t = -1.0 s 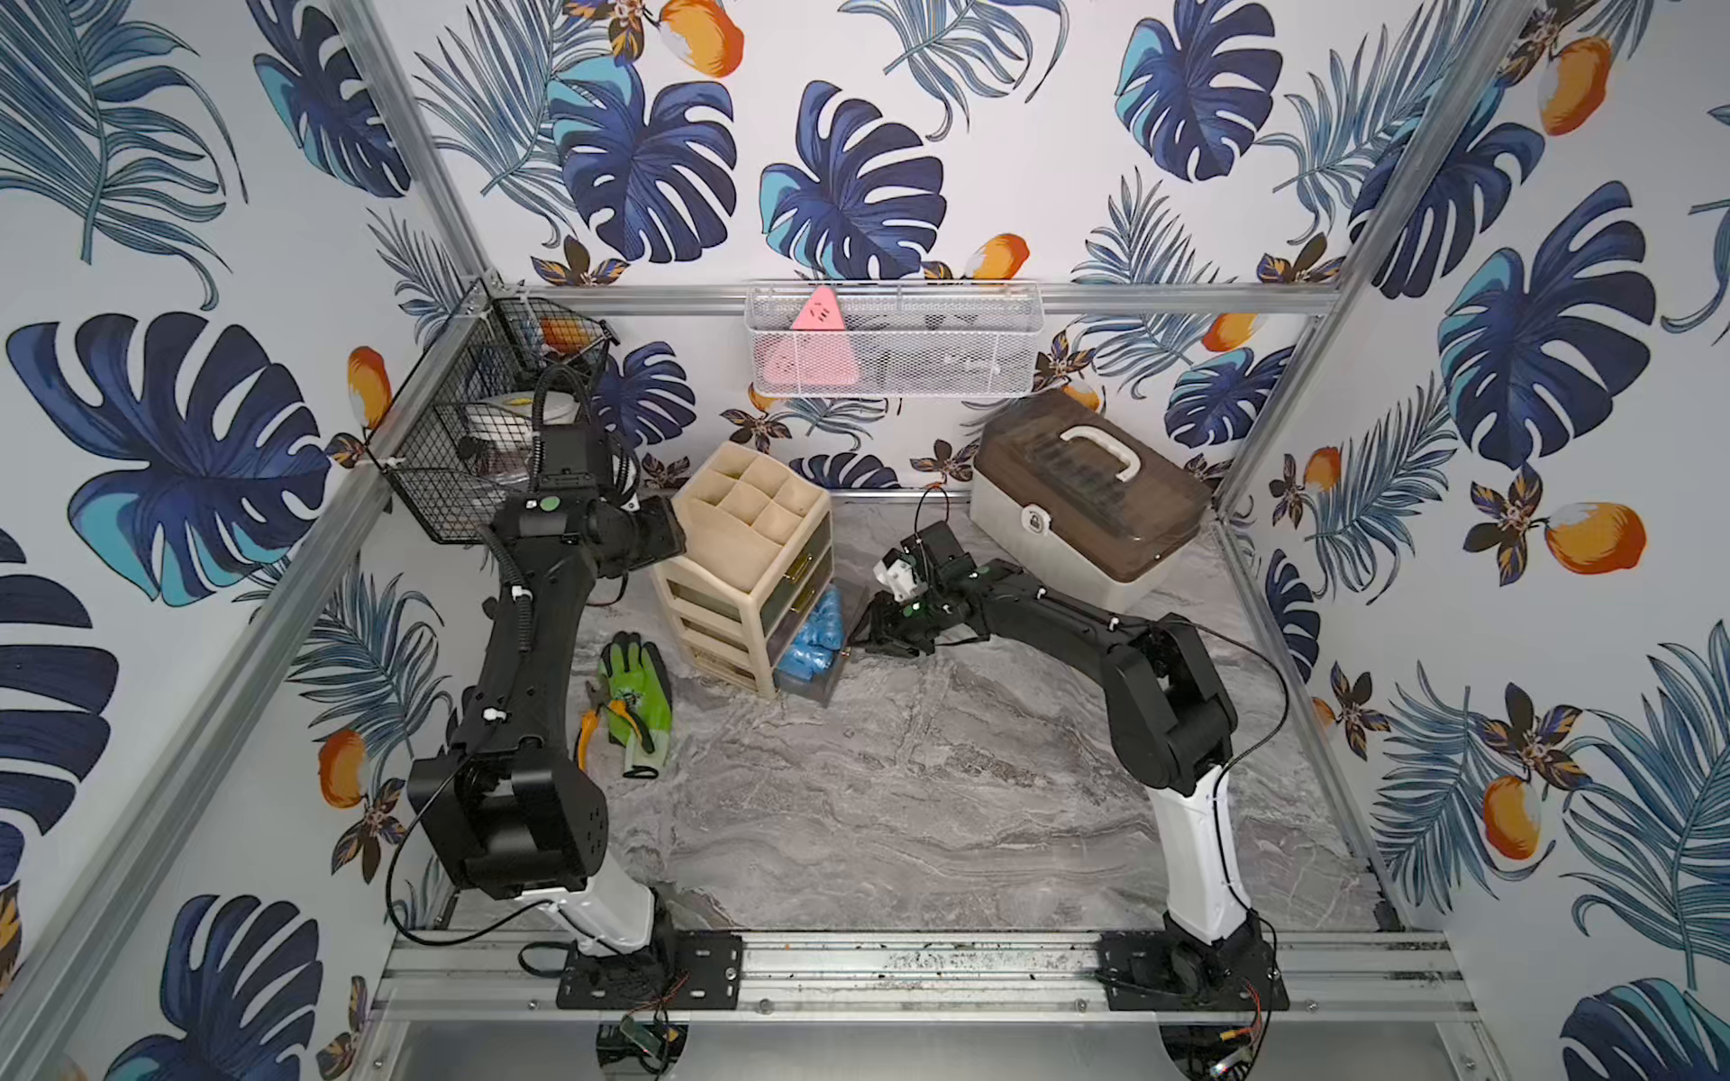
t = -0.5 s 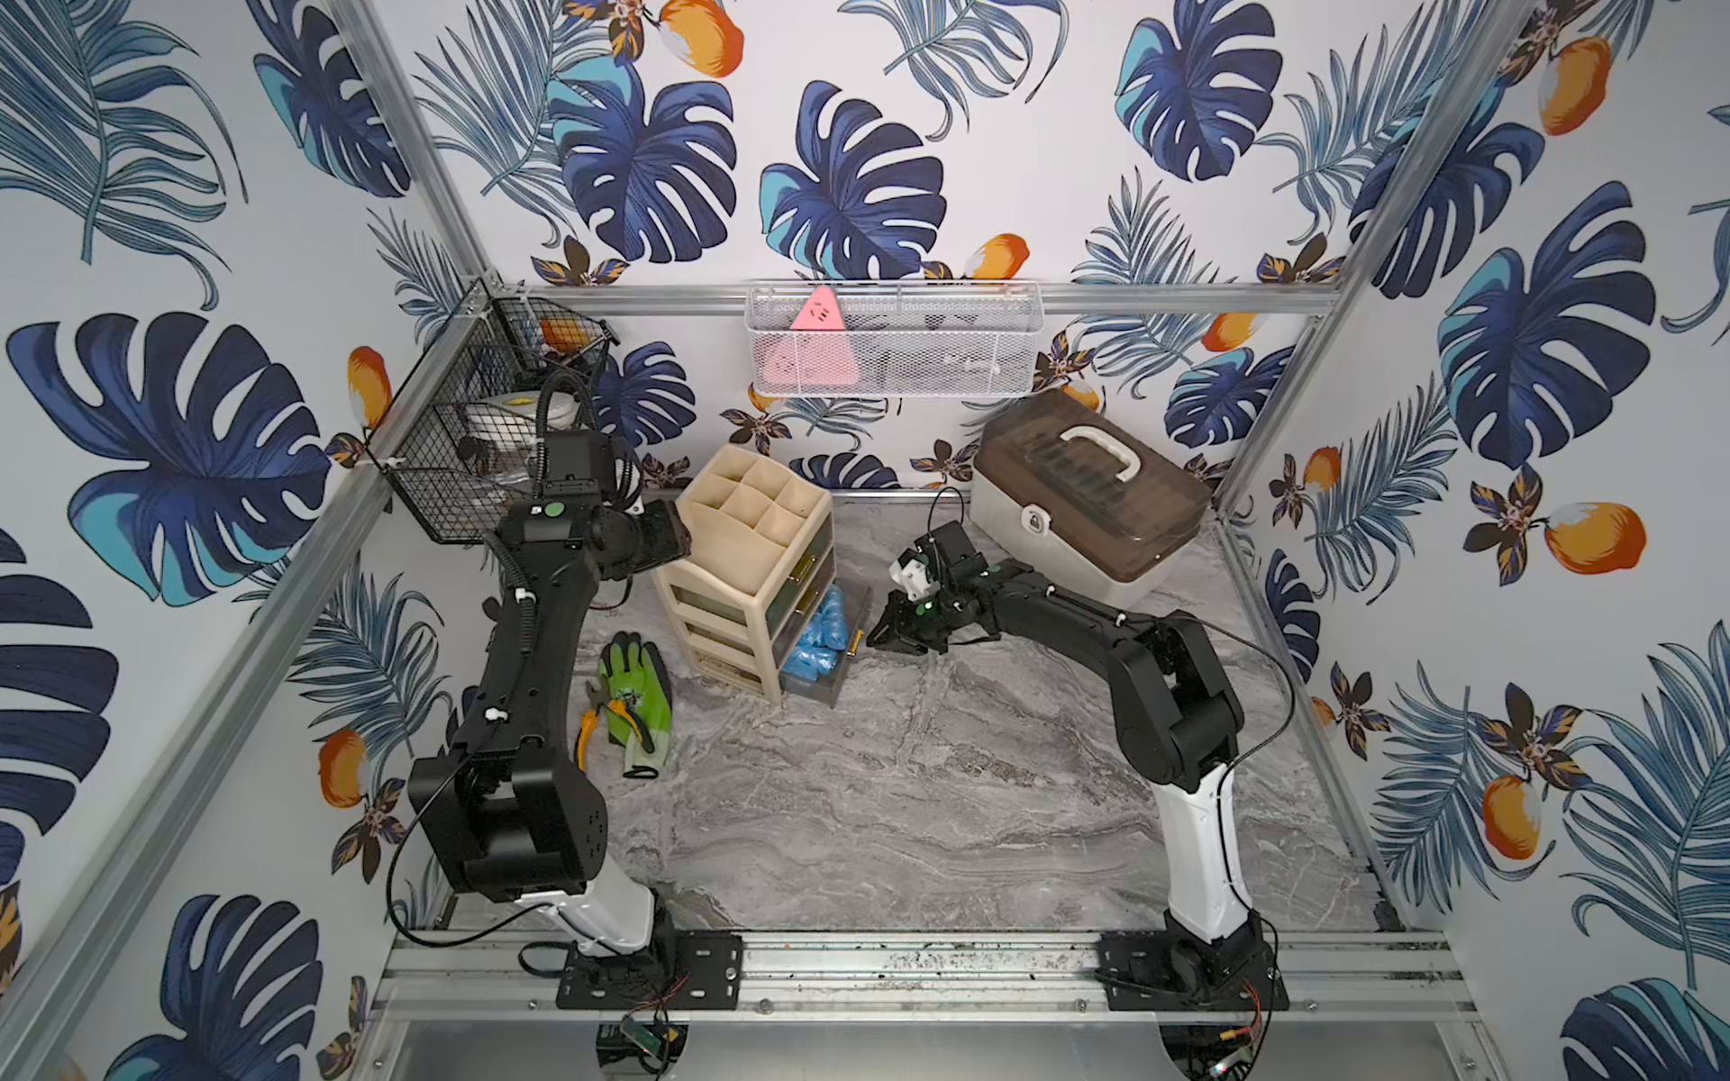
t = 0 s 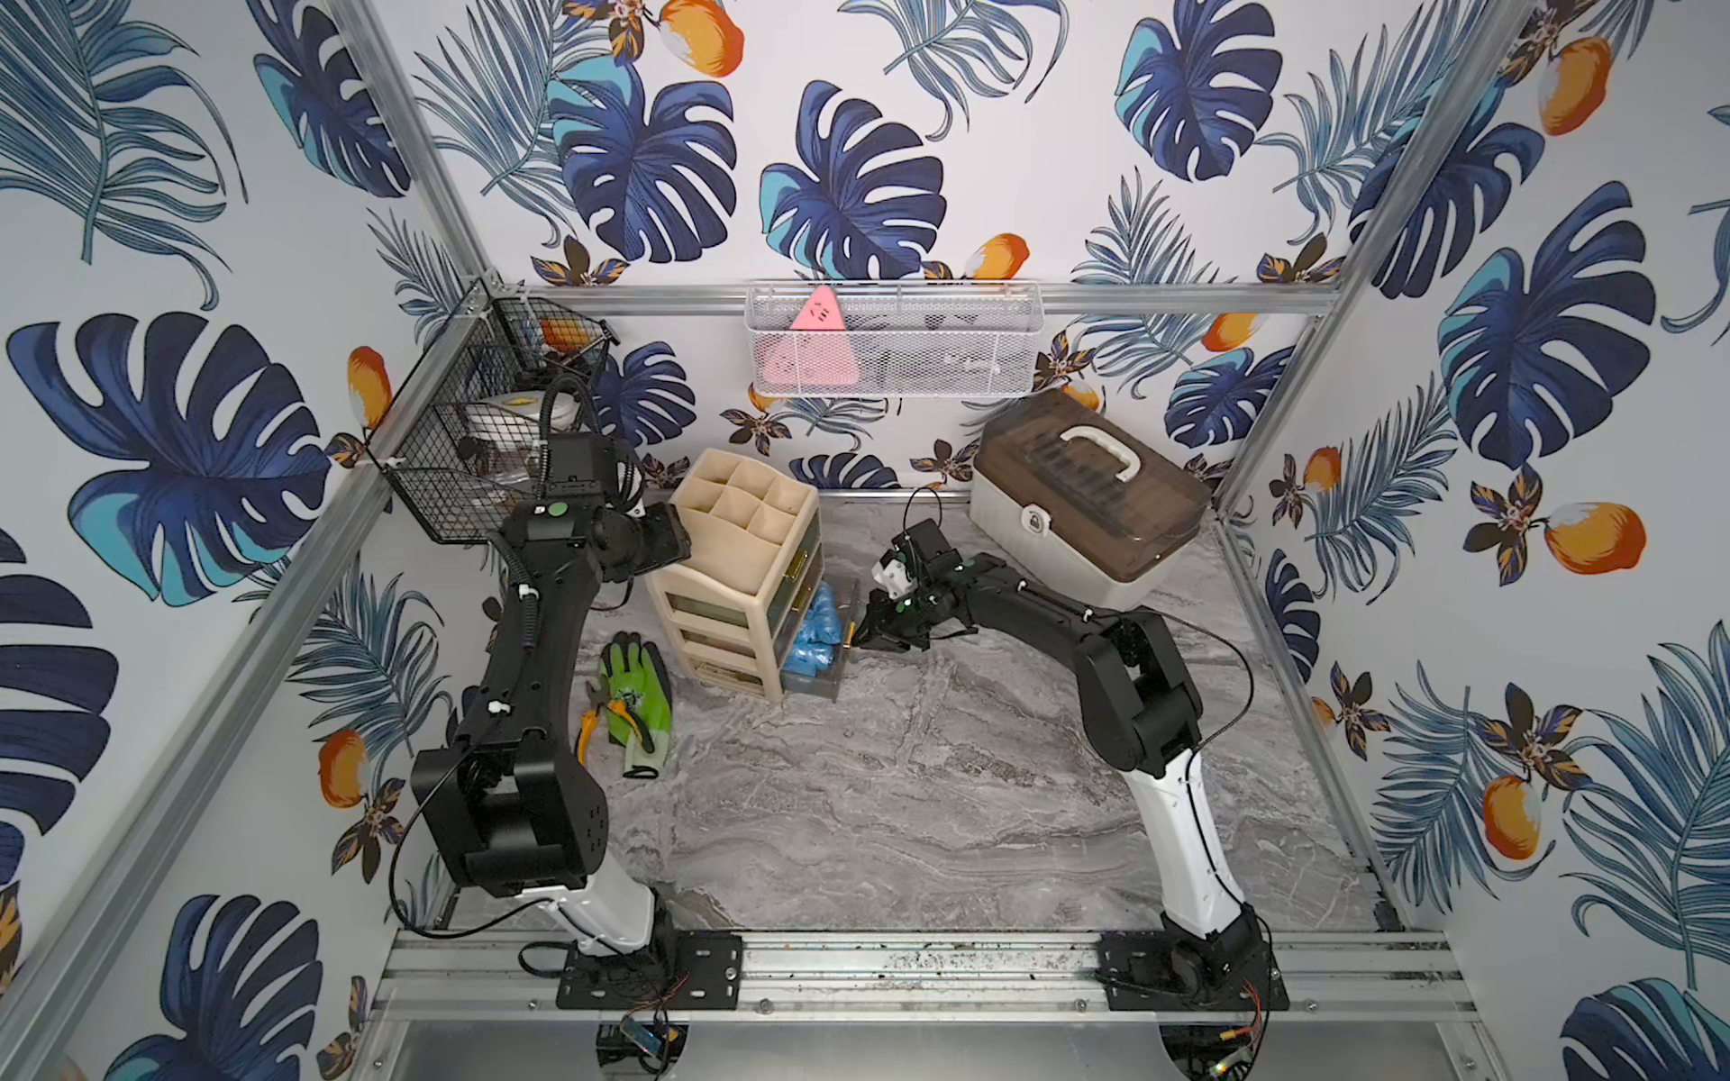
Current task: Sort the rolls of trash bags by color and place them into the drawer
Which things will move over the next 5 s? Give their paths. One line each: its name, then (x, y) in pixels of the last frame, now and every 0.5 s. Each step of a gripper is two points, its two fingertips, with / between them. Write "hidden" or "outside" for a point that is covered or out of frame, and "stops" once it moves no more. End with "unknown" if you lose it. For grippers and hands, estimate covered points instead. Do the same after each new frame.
beige drawer organizer: (738, 570) (731, 568) (730, 561) (743, 563) (749, 565) (750, 565) (755, 565) (758, 565) (787, 572) (813, 586) (823, 598)
translucent grey drawer: (811, 638) (804, 633) (798, 630) (820, 633) (825, 635) (815, 633) (775, 624) (774, 622) (798, 630) (821, 647) (831, 662)
robot's left gripper: (654, 555)/(691, 541) (657, 558)/(693, 546) (653, 543)/(690, 534) (671, 548)/(705, 538) (678, 547)/(712, 538) (679, 547)/(713, 538) (683, 546)/(717, 536) (687, 546)/(721, 537) (707, 548)/(744, 540) (728, 582)/(784, 566) (642, 573)/(713, 549)
robot's right gripper: (851, 643)/(858, 645) (840, 645)/(848, 648) (827, 647)/(834, 652) (883, 662)/(892, 666) (851, 680)/(858, 685) (847, 686)/(855, 690) (822, 679)/(830, 683) (832, 646)/(839, 651) (844, 651)/(854, 657) (913, 627)/(942, 637) (970, 602)/(1017, 612)

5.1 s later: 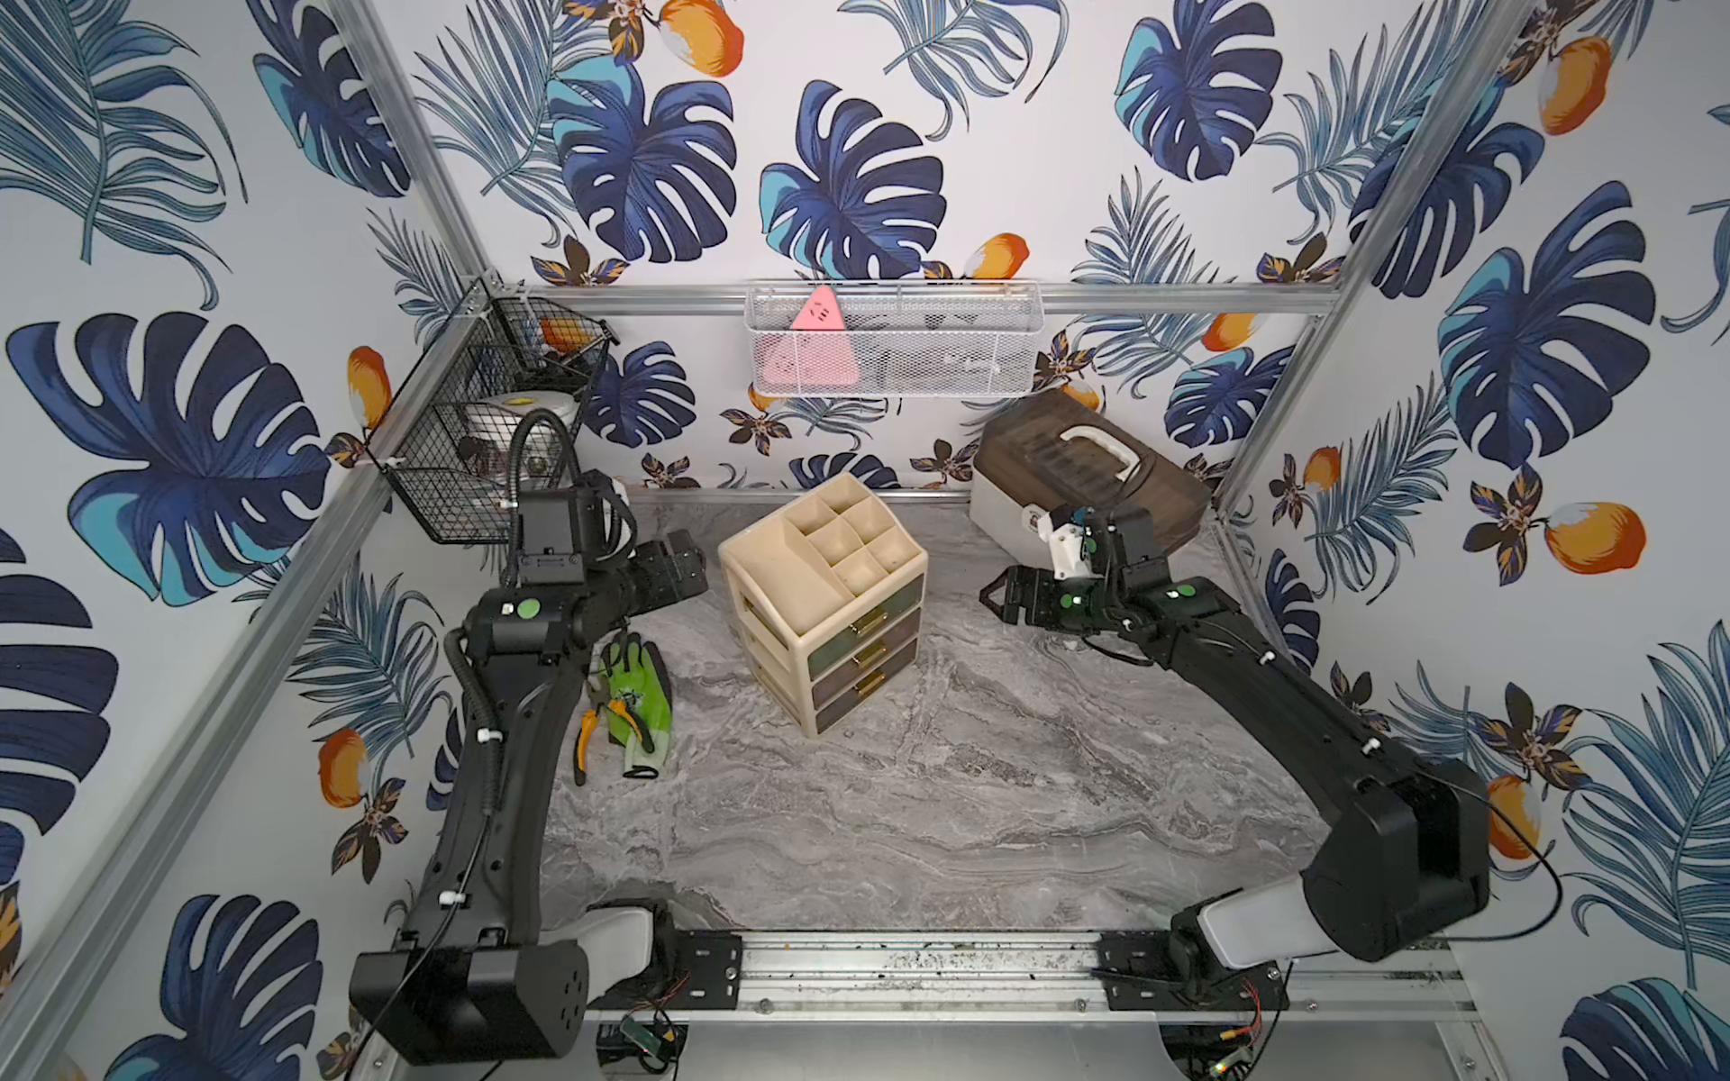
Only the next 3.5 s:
robot's left gripper: (631, 581)/(703, 556) (598, 597)/(669, 571) (609, 659)/(678, 636) (621, 674)/(688, 658) (665, 664)/(730, 657) (680, 646)/(745, 645) (696, 667)/(761, 671) (668, 649)/(734, 643)
robot's right gripper: (982, 596)/(1030, 606) (1019, 573)/(1078, 584) (1064, 619)/(1133, 626) (1085, 655)/(1153, 662) (1093, 646)/(1159, 655) stops

